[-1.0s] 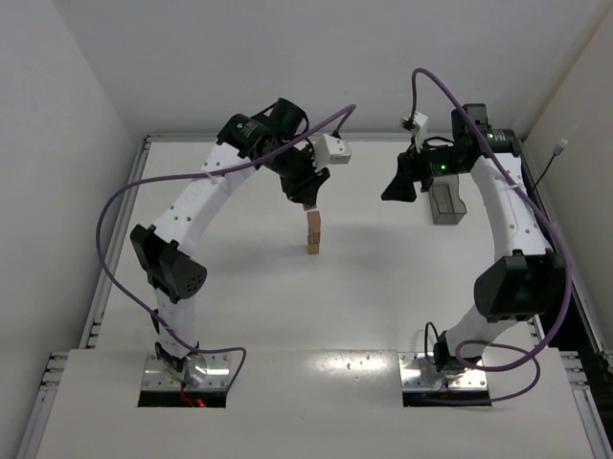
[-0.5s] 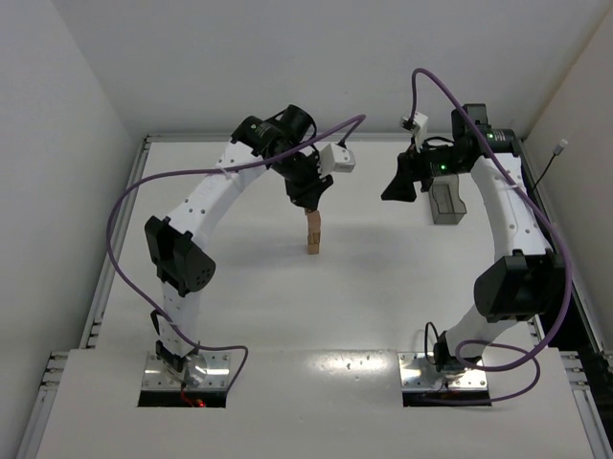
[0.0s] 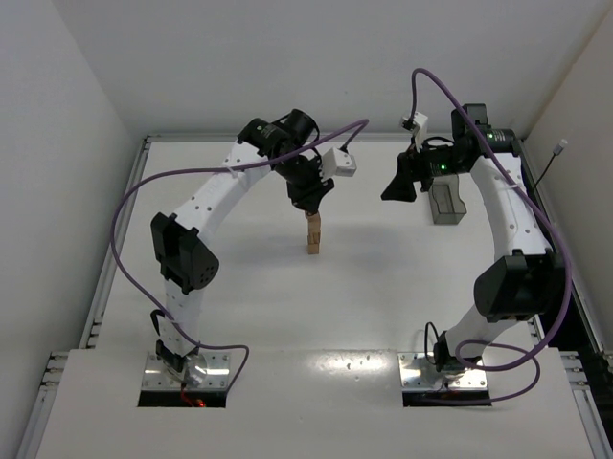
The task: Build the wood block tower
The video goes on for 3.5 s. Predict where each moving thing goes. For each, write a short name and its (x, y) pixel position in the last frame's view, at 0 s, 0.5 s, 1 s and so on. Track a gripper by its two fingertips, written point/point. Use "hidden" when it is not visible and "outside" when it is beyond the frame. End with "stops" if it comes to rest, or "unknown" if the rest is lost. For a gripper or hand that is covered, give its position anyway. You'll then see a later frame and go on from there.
robot's left gripper: (317, 206)/(318, 211) (317, 207)/(318, 212) (319, 208)/(320, 213) (320, 209)/(321, 214) (320, 206)/(322, 219) (318, 195)/(325, 218) (251, 182)/(277, 198) (216, 219)/(246, 222)
robot's right gripper: (382, 196)/(390, 183) (382, 196)/(390, 183) (382, 196)/(390, 184) (381, 196)/(389, 184) (381, 196)/(389, 184) (381, 196)/(389, 185) (401, 208)/(417, 195) (425, 217)/(445, 210)

